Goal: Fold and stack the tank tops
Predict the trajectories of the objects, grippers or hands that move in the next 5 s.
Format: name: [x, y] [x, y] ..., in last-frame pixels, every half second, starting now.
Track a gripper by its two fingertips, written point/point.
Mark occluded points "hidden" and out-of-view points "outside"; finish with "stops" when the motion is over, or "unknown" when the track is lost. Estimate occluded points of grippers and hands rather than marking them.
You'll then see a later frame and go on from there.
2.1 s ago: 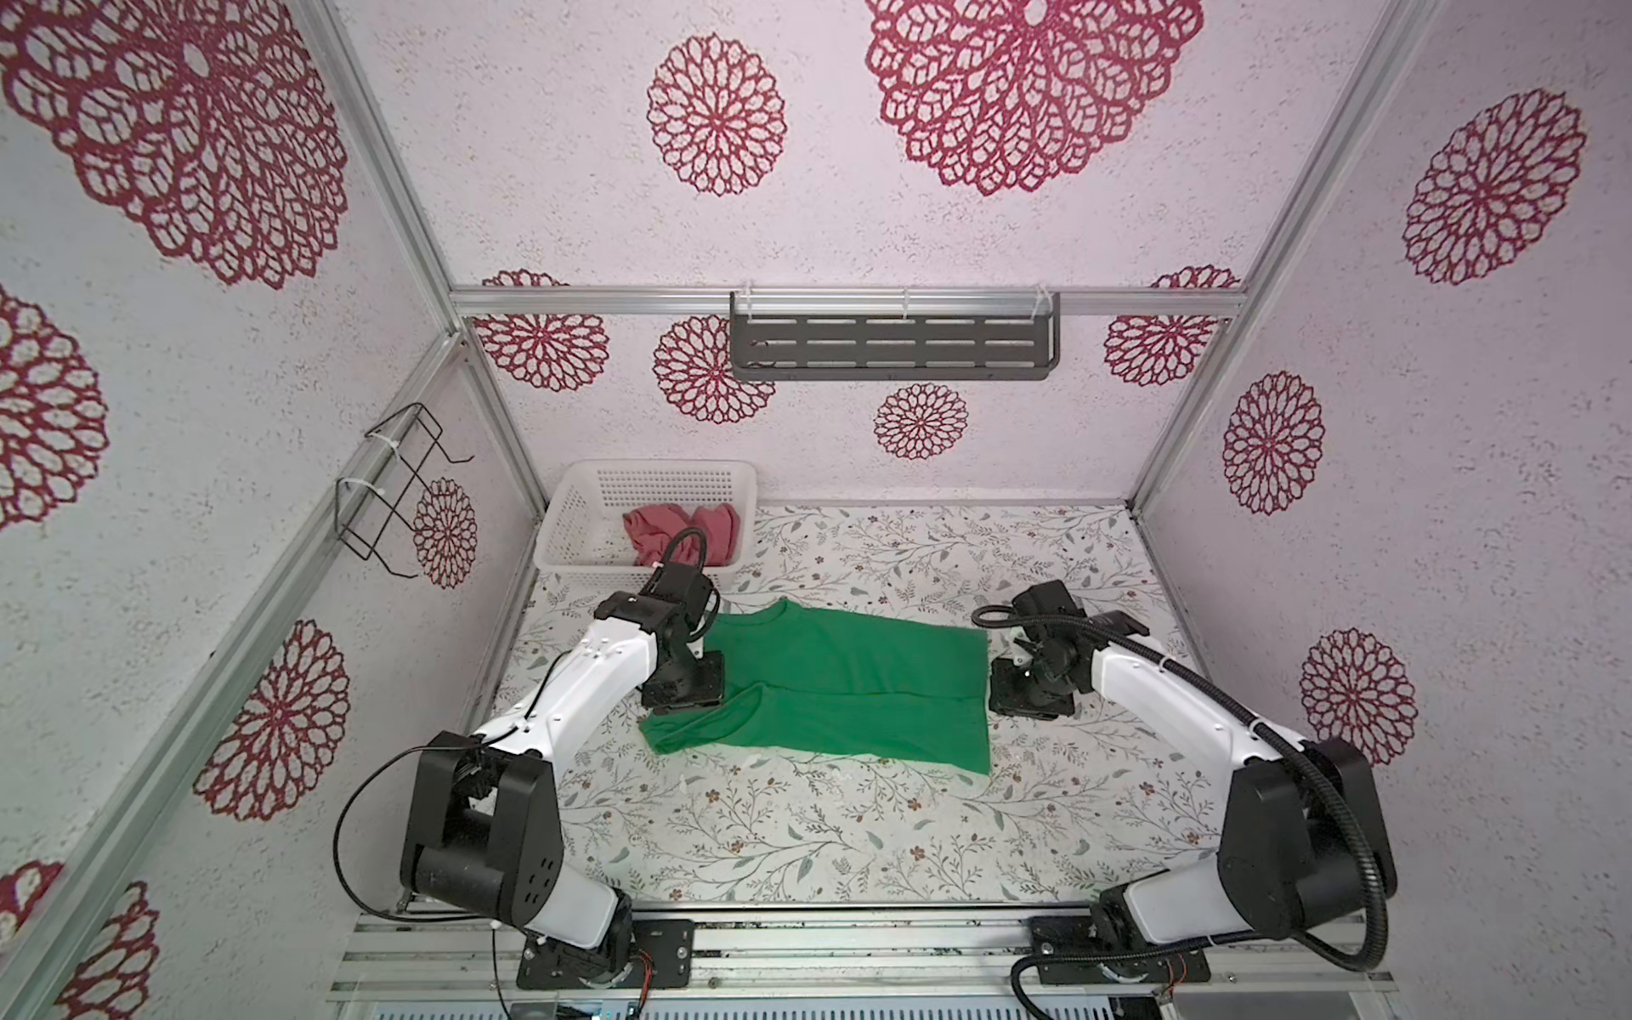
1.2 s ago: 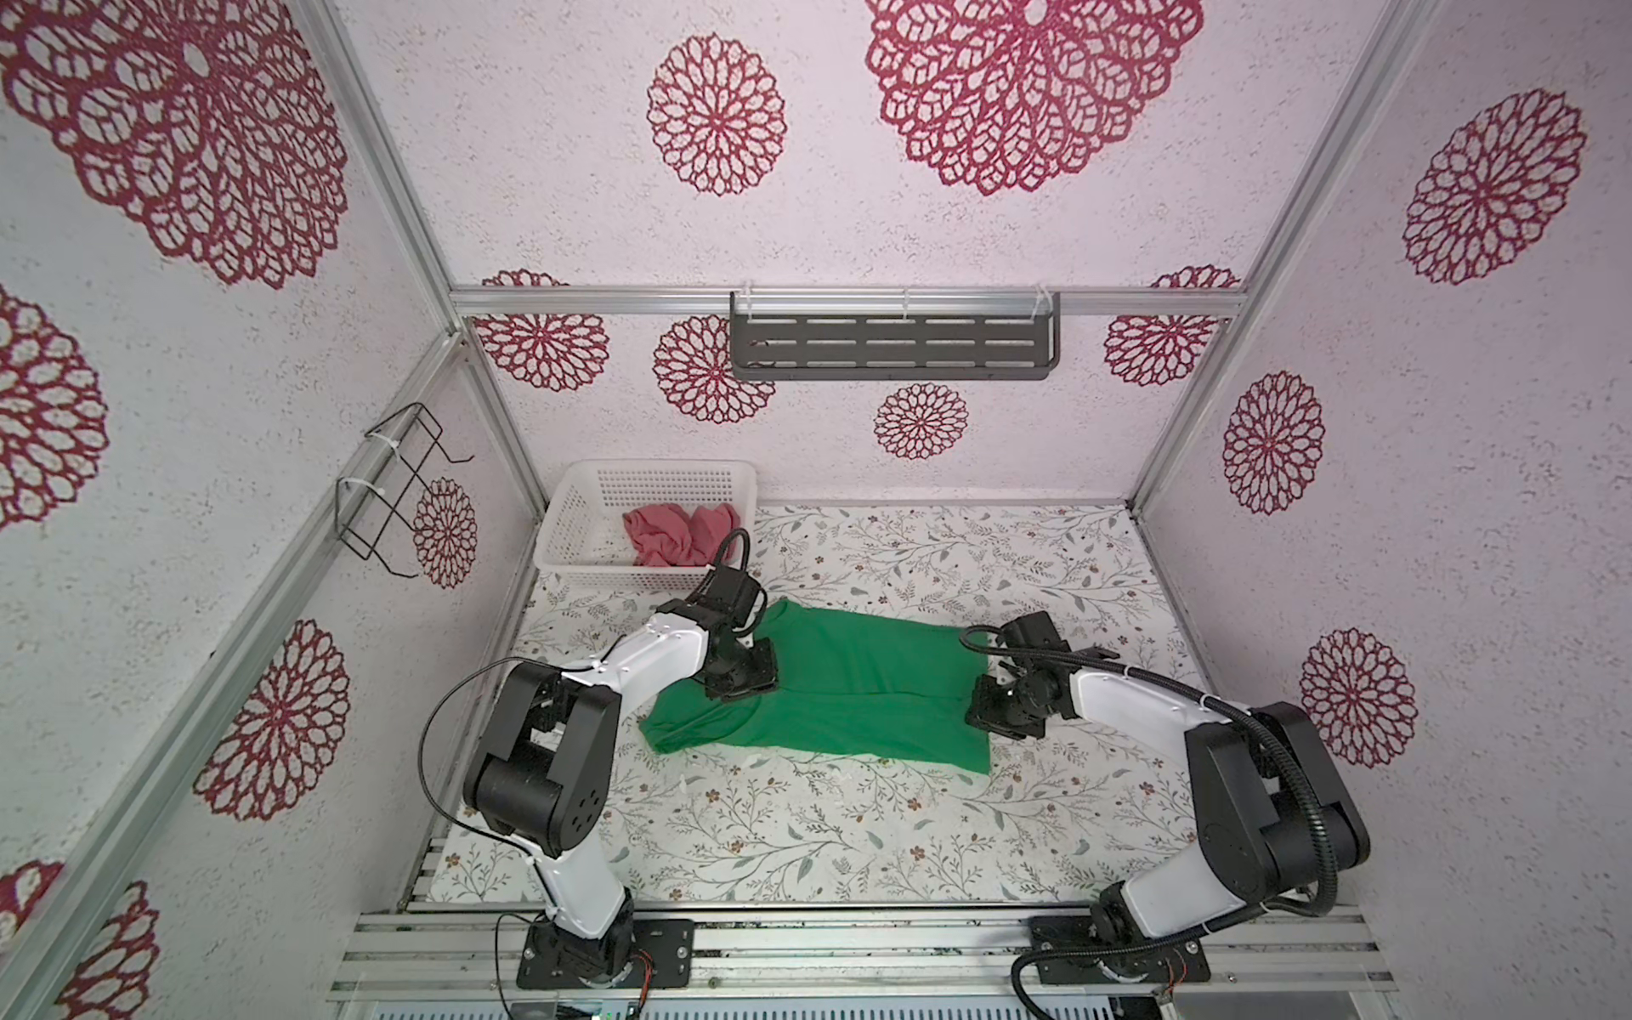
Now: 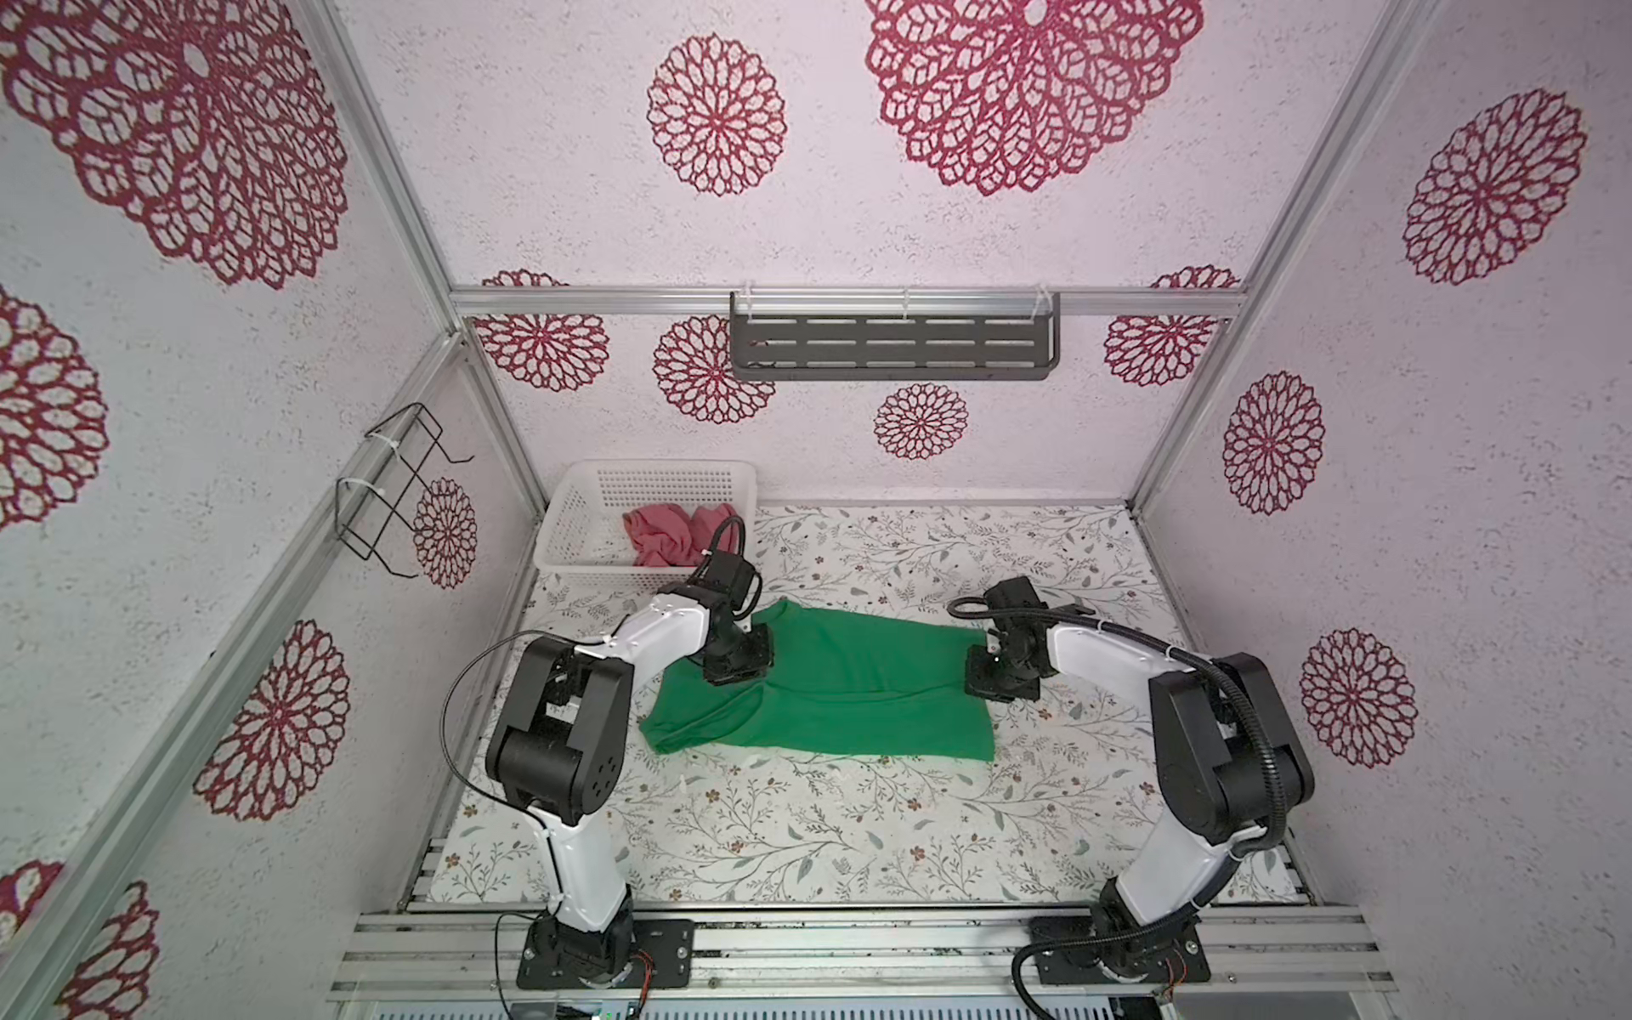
green tank top: [829, 683] [829, 683] [829, 683] [829, 683] [827, 679] [824, 673] [826, 673] [828, 676] [835, 689] [842, 705] [847, 714]
robot's left gripper: [763, 673]/[764, 673] [688, 693]/[722, 688] [641, 756]/[671, 745] [660, 736]/[660, 735] [651, 712]/[651, 712] [647, 700]/[647, 700] [614, 662]/[645, 653] [742, 698]/[770, 694] [760, 741]/[788, 735] [776, 599]/[805, 598] [784, 618]/[810, 618]
robot's right gripper: [979, 685]/[979, 685] [986, 658]/[1007, 661] [952, 680]/[973, 682] [951, 678]/[973, 680] [949, 690]/[966, 692] [956, 680]/[970, 683] [963, 667]/[984, 670] [939, 725]/[958, 728] [974, 762]/[994, 767] [1009, 662]/[1038, 670] [1007, 644]/[1033, 648]

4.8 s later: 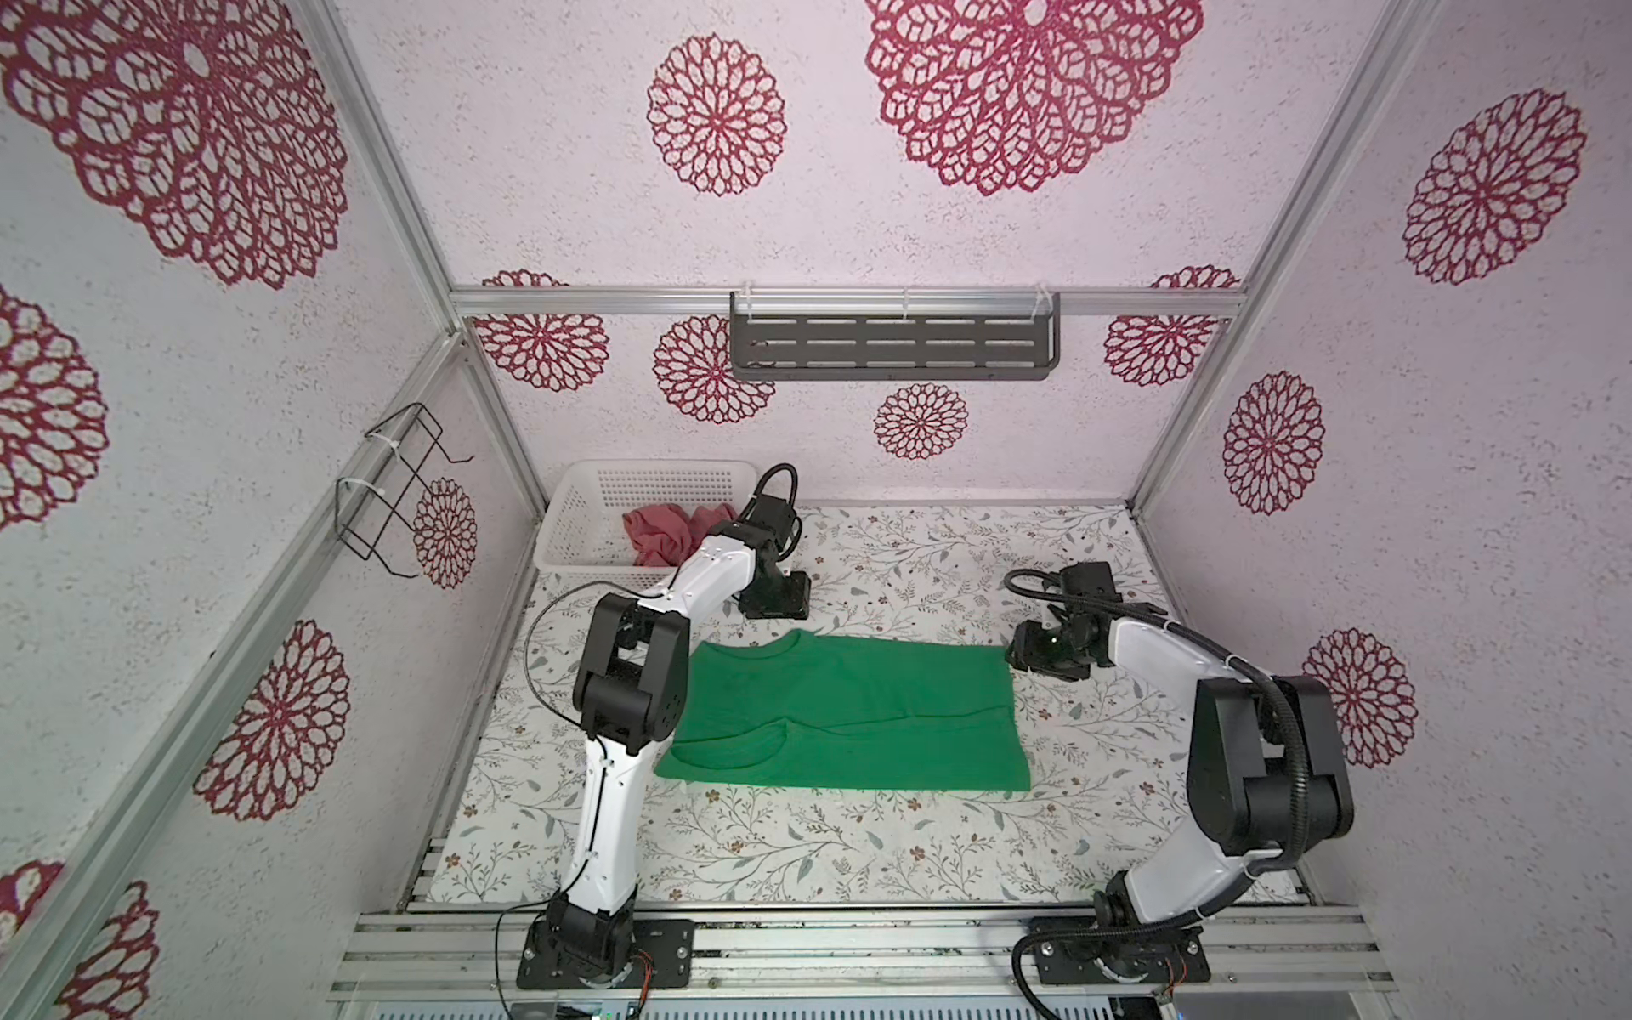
robot's left gripper: [778, 613]/[808, 613] [798, 626]/[812, 626] [805, 628]/[805, 628] [796, 636]/[796, 636] [780, 653]/[780, 653] [777, 710]/[777, 710] [762, 737]/[767, 736] [779, 691]/[810, 690] [772, 734]/[796, 730] [771, 718]/[802, 714] [760, 723]/[792, 720]
robot's right gripper: [1009, 651]/[1036, 656] [998, 641]/[1023, 645] [994, 634]/[998, 635] [1008, 629]/[1008, 629] [1007, 671]/[1007, 671] [1024, 704]/[1024, 704] [1033, 747]/[1033, 747] [1017, 704]/[1036, 708] [970, 712]/[983, 714] [1001, 679]/[1018, 683] [984, 756]/[998, 759]

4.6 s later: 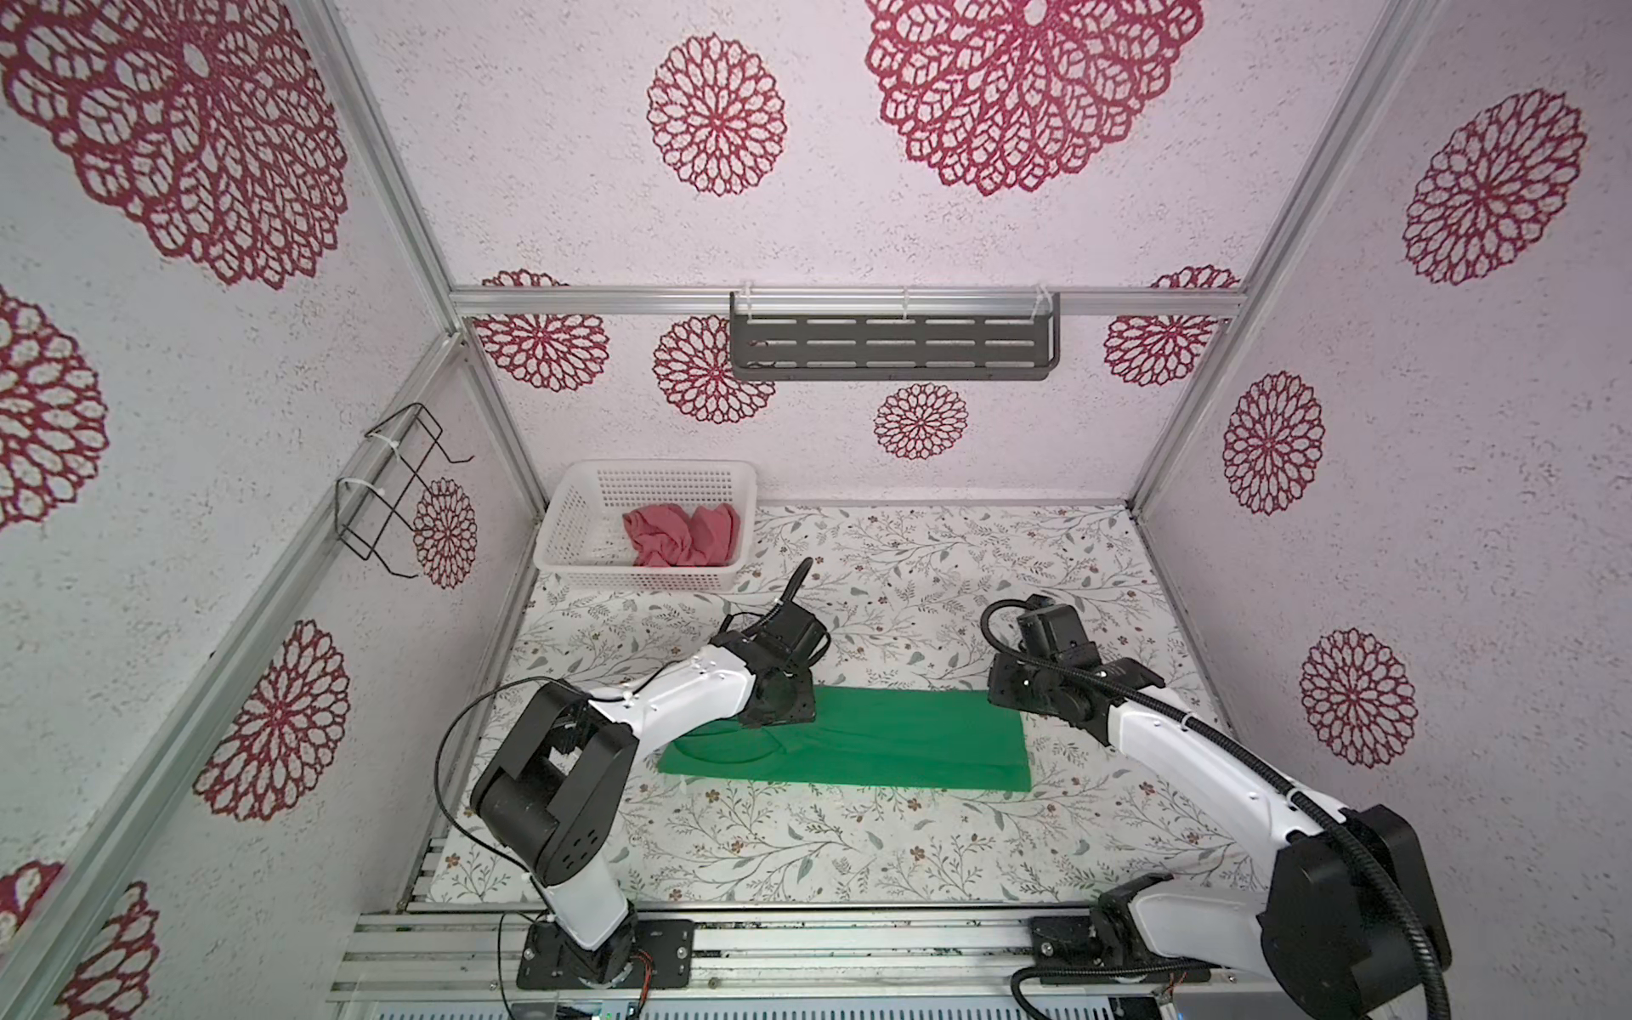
green tank top: [849, 737] [849, 737] [852, 734] [854, 732] [876, 718] [891, 714] [886, 714] [873, 714] [861, 715] stops
robot's left gripper: [771, 712]/[803, 708] [757, 717]/[791, 715] [706, 722]/[739, 719] [722, 734]/[748, 731] [772, 658]/[798, 659] [792, 604]/[824, 612] [769, 610]/[800, 617] [796, 589]/[826, 592] [806, 578]/[836, 582] [783, 554]/[825, 564] [804, 664]/[843, 670]
robot's right gripper: [990, 676]/[1006, 680] [988, 752]/[1003, 755] [977, 698]/[999, 698] [975, 728]/[990, 728] [955, 750]/[976, 752] [940, 737]/[966, 736] [934, 763]/[955, 759] [848, 777]/[879, 777] [894, 790]/[911, 791] [891, 797]/[918, 799] [935, 754]/[960, 758]

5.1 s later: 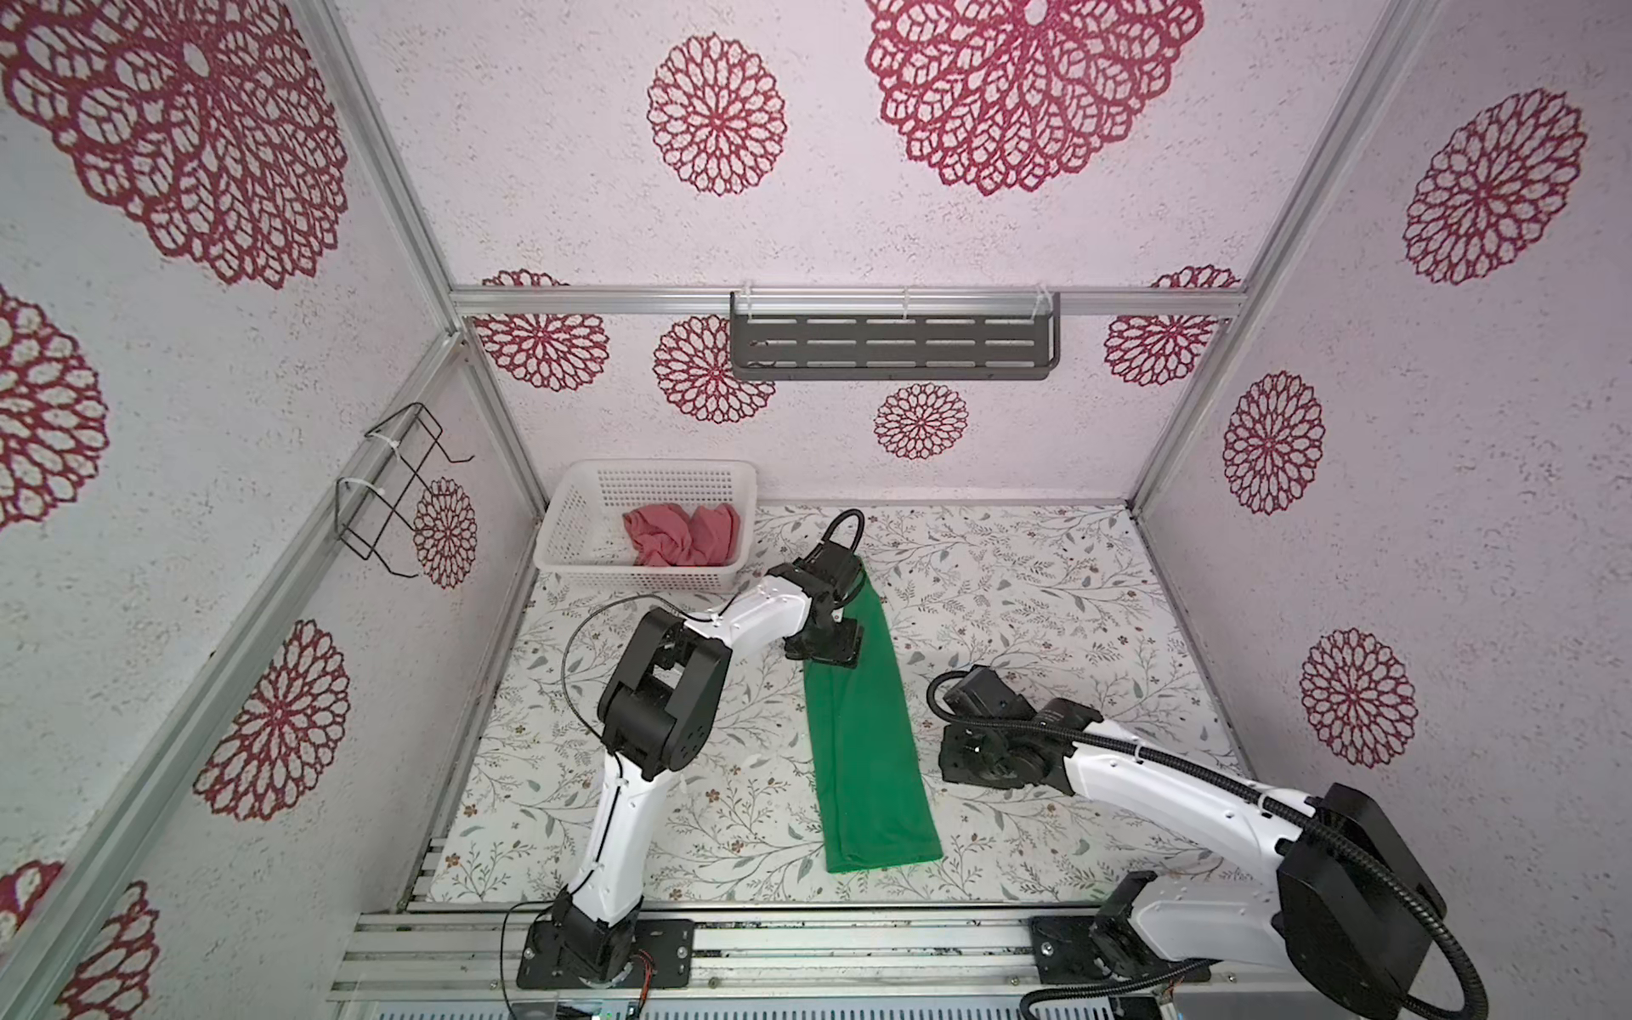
green tank top: [864, 729] [854, 683] [852, 681] [852, 681] [852, 681] [852, 681] [850, 679] [848, 665] [846, 644] [845, 635] [844, 625]
robot's left gripper: [813, 655]/[851, 660] [809, 621]/[856, 622] [766, 725]/[821, 720] [786, 820]/[821, 794] [809, 815]/[829, 796] [810, 817]/[814, 814] [810, 816]/[812, 816] [796, 761]/[797, 761] [799, 691]/[800, 691] [803, 638]/[803, 638] [807, 630]/[810, 629]
robot's right gripper: [939, 756]/[964, 760] [935, 767]/[961, 772] [913, 791]/[937, 796] [912, 791]/[934, 798] [898, 790]/[918, 797] [906, 804]/[909, 805] [910, 812]/[910, 812] [909, 742]/[909, 742] [904, 667]/[904, 667] [896, 627]/[896, 627] [889, 613]/[891, 613]

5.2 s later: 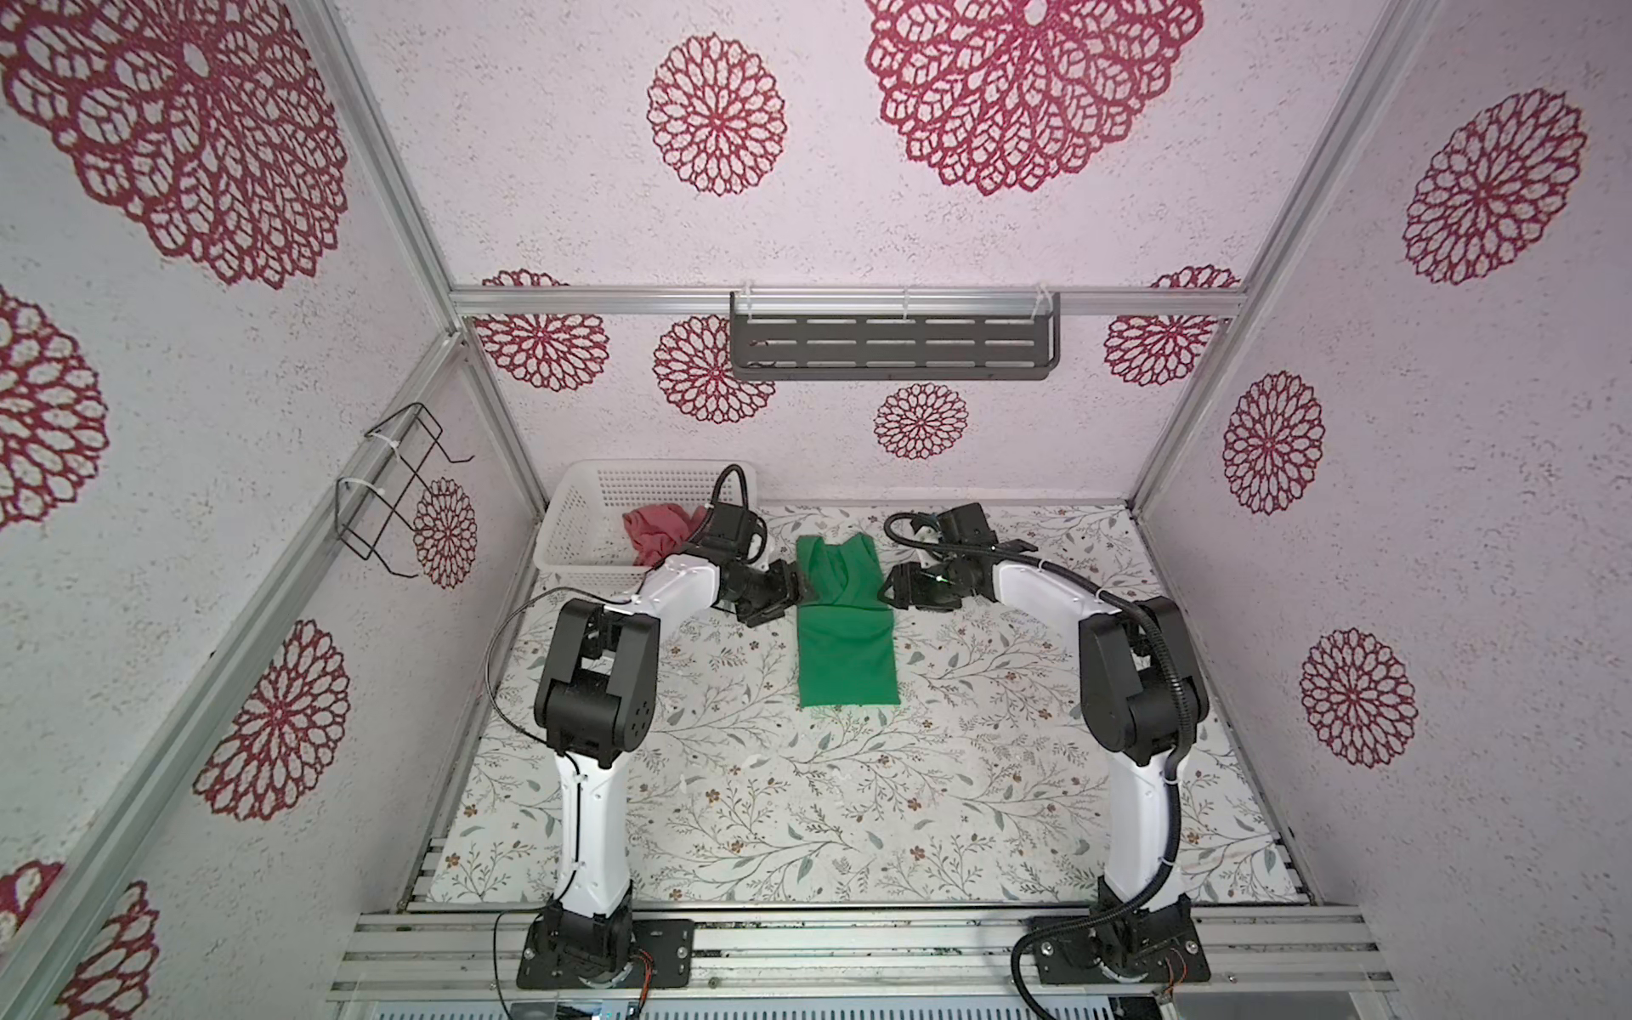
green tank top: [844, 622] [844, 622] [844, 625] [841, 640] [841, 640] [841, 640] [841, 640] [841, 640] [841, 640] [842, 651] [847, 679]
robot's left gripper: [785, 611]/[816, 596] [799, 612]/[829, 603] [806, 683]/[835, 674] [784, 712]/[826, 702] [783, 765]/[811, 745] [807, 745]/[825, 727] [802, 748]/[818, 731] [804, 741]/[814, 730] [807, 735]/[808, 734] [804, 738]/[804, 738] [793, 779]/[793, 779]
robot's right gripper: [882, 591]/[906, 592] [908, 598]/[927, 598] [883, 692]/[895, 693] [895, 724]/[915, 726] [904, 724]/[921, 730] [898, 724]/[911, 730] [895, 718]/[908, 723] [893, 715]/[905, 720] [892, 713]/[901, 717] [900, 722]/[900, 722] [909, 763]/[909, 763]

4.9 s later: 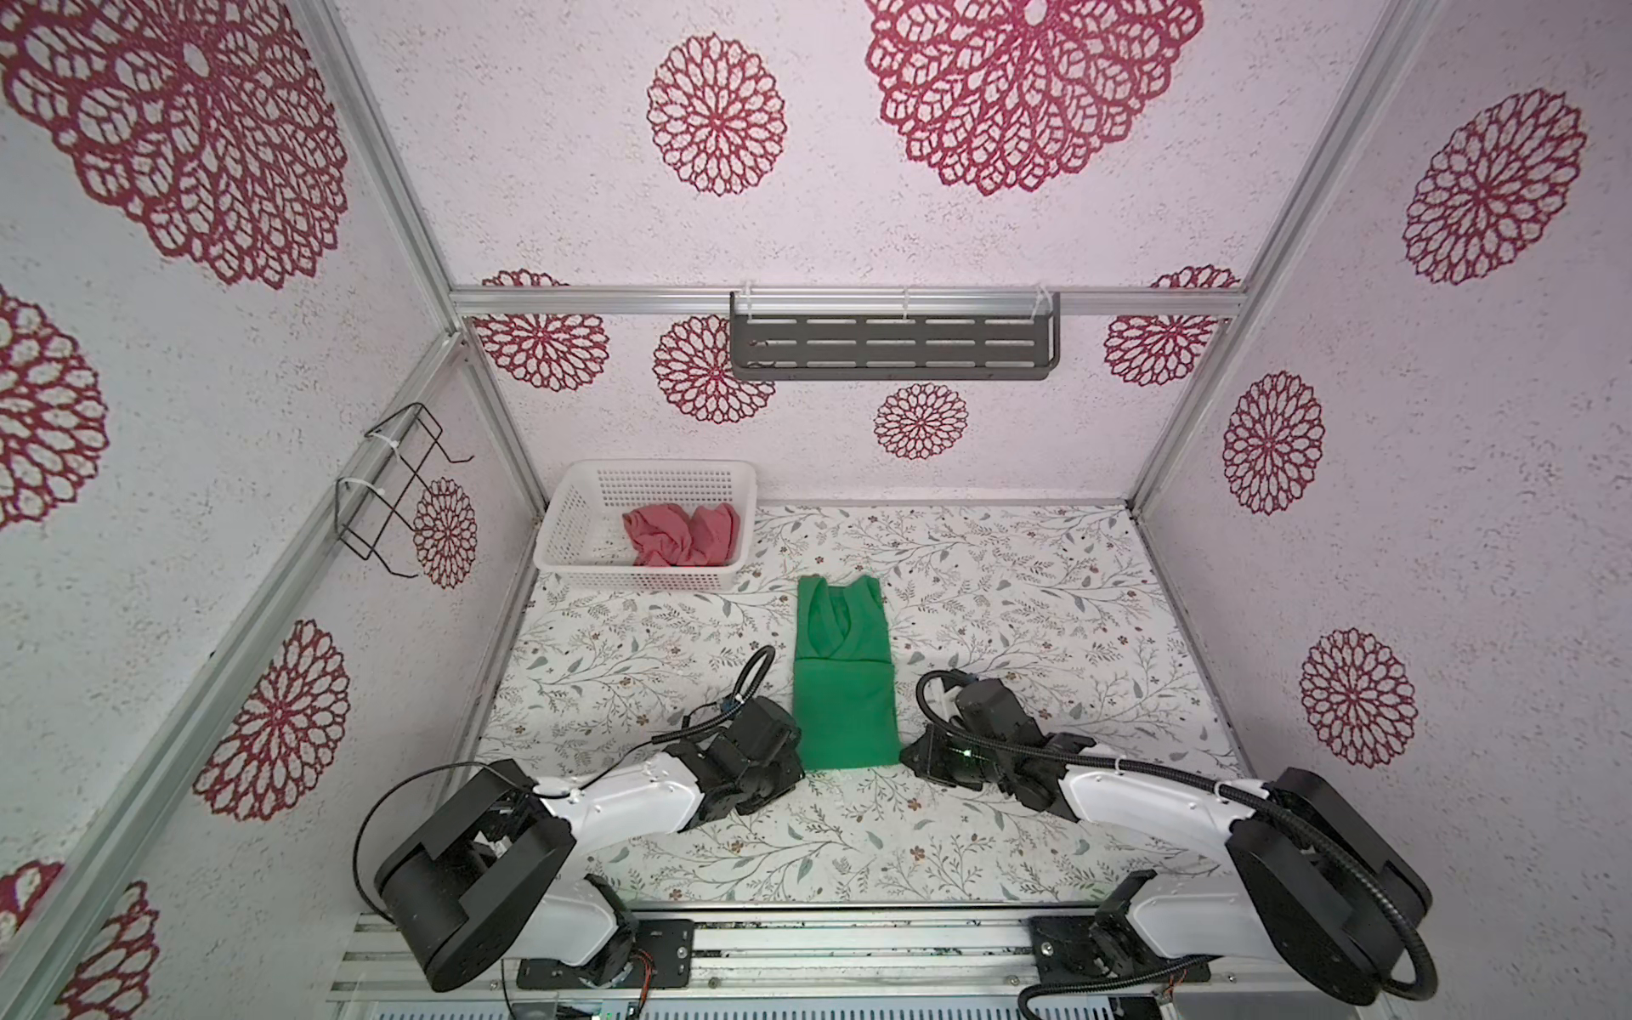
green tank top: [844, 676] [857, 688] [856, 670] [854, 663] [849, 645] [850, 630] [852, 625] [852, 627] [852, 651] [852, 696] [854, 701]
robot's left gripper: [793, 772]/[793, 772] [796, 760]/[796, 760] [790, 704]/[790, 704] [793, 651]/[793, 651] [794, 609]/[794, 609] [809, 584]/[809, 584] [817, 570]/[817, 570] [778, 567]/[807, 558] [801, 630]/[822, 622] [798, 707]/[821, 699] [799, 682]/[825, 672]
robot's right gripper: [903, 753]/[903, 753] [920, 764]/[920, 764] [916, 707]/[916, 707] [914, 659]/[914, 659] [907, 626]/[907, 626] [915, 608]/[915, 608] [915, 596]/[915, 596] [927, 581]/[947, 586] [868, 646]/[879, 649] [896, 713]/[909, 716] [879, 697]/[890, 698]

